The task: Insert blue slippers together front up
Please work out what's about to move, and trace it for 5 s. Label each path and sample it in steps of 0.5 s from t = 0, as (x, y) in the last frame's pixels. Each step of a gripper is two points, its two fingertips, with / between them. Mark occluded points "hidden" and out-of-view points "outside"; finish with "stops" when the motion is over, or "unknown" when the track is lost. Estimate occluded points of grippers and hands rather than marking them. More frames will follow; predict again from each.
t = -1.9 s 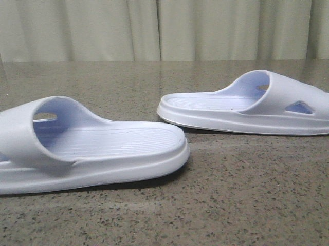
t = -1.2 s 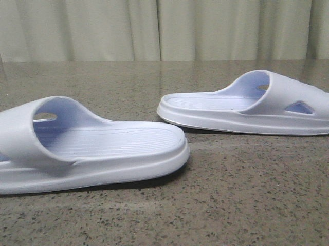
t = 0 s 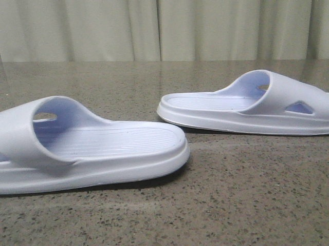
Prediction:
pale blue slipper: (81, 149) (81, 149) (81, 149) (81, 149) (81, 149) (81, 149) (81, 149) (81, 149) (81, 149) (82, 139) (82, 127)

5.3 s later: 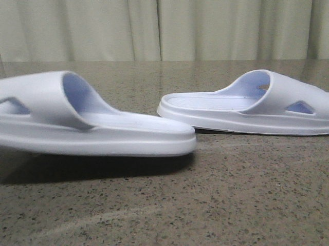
pale blue slipper: (81, 122) (81, 100) (81, 79) (81, 57) (82, 58) (82, 58) (82, 58) (82, 55) (86, 43) (94, 26) (103, 9)
pale blue slipper: (252, 107) (252, 107) (252, 107) (252, 107) (249, 106) (246, 106) (245, 102) (248, 90) hidden hidden hidden
right gripper: outside outside outside outside outside outside (320, 95)/(327, 116) (318, 82)/(326, 98) outside outside outside

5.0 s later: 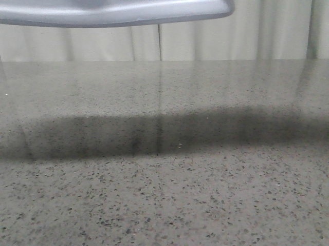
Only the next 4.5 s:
pale blue slipper: (103, 9) (109, 30) (185, 6) (190, 6) (179, 12) (167, 16) (175, 12) (182, 8) (125, 40) (121, 81)
pale blue slipper: hidden hidden hidden hidden hidden hidden hidden hidden (216, 31) (217, 56)
left gripper: outside outside outside outside outside outside outside outside (31, 19)/(21, 41) (44, 52)/(33, 71)

